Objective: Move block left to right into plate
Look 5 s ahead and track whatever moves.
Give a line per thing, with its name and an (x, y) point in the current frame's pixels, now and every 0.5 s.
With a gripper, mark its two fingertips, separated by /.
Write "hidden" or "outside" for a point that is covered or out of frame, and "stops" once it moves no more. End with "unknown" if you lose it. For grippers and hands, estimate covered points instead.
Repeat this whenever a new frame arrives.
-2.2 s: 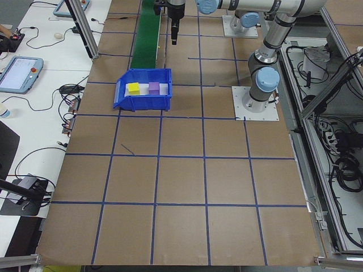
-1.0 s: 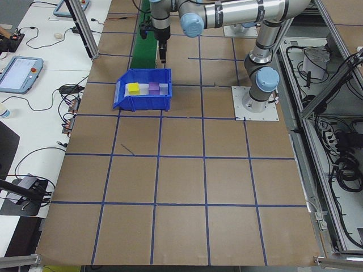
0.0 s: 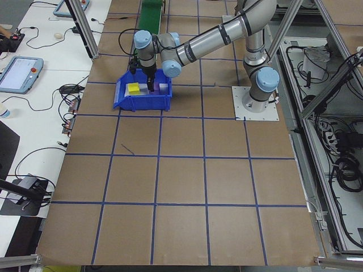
purple block: (154, 88) (153, 88) (151, 88) (143, 76) (141, 69) (140, 62) (139, 59) (139, 59) hidden hidden hidden
robot's left gripper: (152, 90)/(153, 78) (155, 93)/(156, 87) (152, 89)/(152, 87) (143, 78)/(143, 75) (140, 58)/(140, 56) (141, 55)/(141, 53) (138, 63)/(141, 53) (140, 58)/(143, 48) (136, 66)/(138, 55) (126, 80)/(126, 69) (128, 91)/(126, 80)
robot's right gripper: outside outside outside outside outside outside outside outside outside outside (151, 10)/(152, 5)

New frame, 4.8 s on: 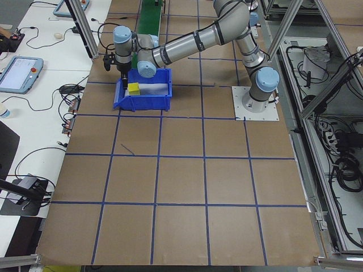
yellow block: (133, 89) (133, 88) (132, 88) (135, 80) (139, 70) (143, 60) (143, 57) (142, 57) (142, 54) (143, 51) (143, 47)
robot's left gripper: (125, 89)/(124, 77) (132, 92)/(131, 86) (130, 91)/(130, 87) (130, 78)/(130, 74) (140, 61)/(140, 58) (141, 58)/(142, 54) (139, 62)/(141, 52) (138, 60)/(140, 50) (144, 51)/(145, 40) (160, 47)/(161, 35) (170, 45)/(171, 33)
robot's right gripper: (156, 7)/(157, 1) (144, 16)/(146, 12) (140, 22)/(142, 19) (140, 25)/(142, 21) (140, 25)/(143, 21) (140, 25)/(143, 21) (140, 26)/(144, 22) (141, 27)/(143, 25) (145, 22)/(146, 20) outside outside

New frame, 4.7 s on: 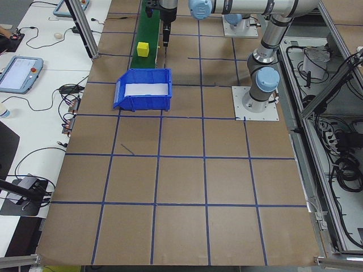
yellow block: (143, 49) (143, 46) (144, 43) (144, 40) (145, 36) (145, 33) (146, 30) (146, 27) (147, 24) (147, 20) (148, 17)
robot's left gripper: (165, 46)/(166, 34) (171, 45)/(172, 33) stops
robot's right gripper: outside outside outside outside outside (156, 1)/outside (150, 9)/(153, 7) (148, 15)/(152, 13) (147, 18)/(151, 17) (146, 19)/(150, 17) (148, 23)/(150, 21)

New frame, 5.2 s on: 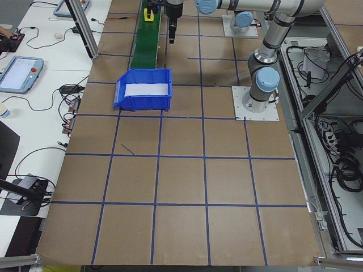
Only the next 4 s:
robot's right gripper: (149, 19)/(149, 17) outside outside outside outside outside outside outside outside

